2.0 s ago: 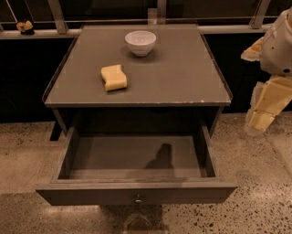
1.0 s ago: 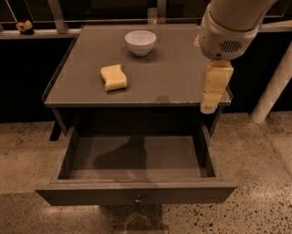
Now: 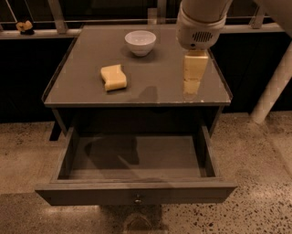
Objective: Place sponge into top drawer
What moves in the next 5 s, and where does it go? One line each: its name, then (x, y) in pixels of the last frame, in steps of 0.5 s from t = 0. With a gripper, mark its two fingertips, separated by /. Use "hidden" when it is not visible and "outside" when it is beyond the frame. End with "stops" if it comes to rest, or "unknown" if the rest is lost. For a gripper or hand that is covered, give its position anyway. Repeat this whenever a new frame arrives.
robot gripper with yellow fingers: (190, 98)/(182, 37) (177, 82)/(170, 35) (164, 71)/(157, 34) (157, 72)/(151, 37) (152, 74)/(146, 41) (147, 77)/(143, 44) (141, 79)/(135, 47) (139, 79)/(132, 47) (136, 76)/(128, 46) (137, 81)/(127, 50) (138, 83)/(127, 51)

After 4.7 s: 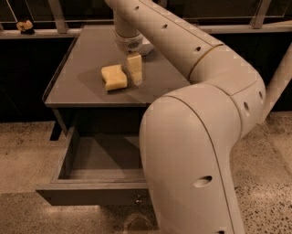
yellow sponge: (114, 78) (114, 78) (114, 78) (115, 78) (116, 80) (118, 82) (119, 83) (119, 82) (125, 87) (133, 94) (142, 98)
robot gripper with yellow fingers: (138, 83)/(127, 51) (135, 85)/(123, 53) (131, 91)/(116, 59) (129, 95)/(113, 65) (129, 94)/(115, 71) (129, 94)/(117, 75) (129, 94)/(118, 76) (130, 94)/(119, 77) (134, 100)/(126, 82) (142, 108)/(134, 89) (150, 112)/(143, 93)

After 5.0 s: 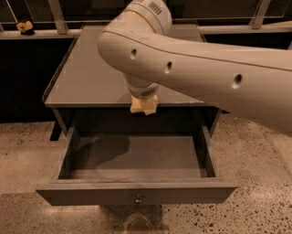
yellow sponge: (142, 98) (157, 105) (177, 112) (187, 126) (177, 137) (168, 142) (165, 145) (159, 152) (153, 159) stops
robot gripper with yellow fingers: (150, 112)/(143, 93) (165, 121)/(158, 100) (185, 131)/(178, 106) (196, 147)/(188, 120) (187, 155)/(177, 130) (178, 159)/(168, 135) (175, 161)/(165, 138) (168, 168)/(159, 146) (161, 175)/(153, 154) stops

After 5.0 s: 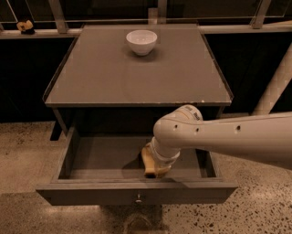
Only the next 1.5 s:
robot gripper with yellow fingers: (160, 175)/(153, 155) (159, 176)/(152, 154) (161, 177)/(149, 148) (162, 177)/(147, 143)

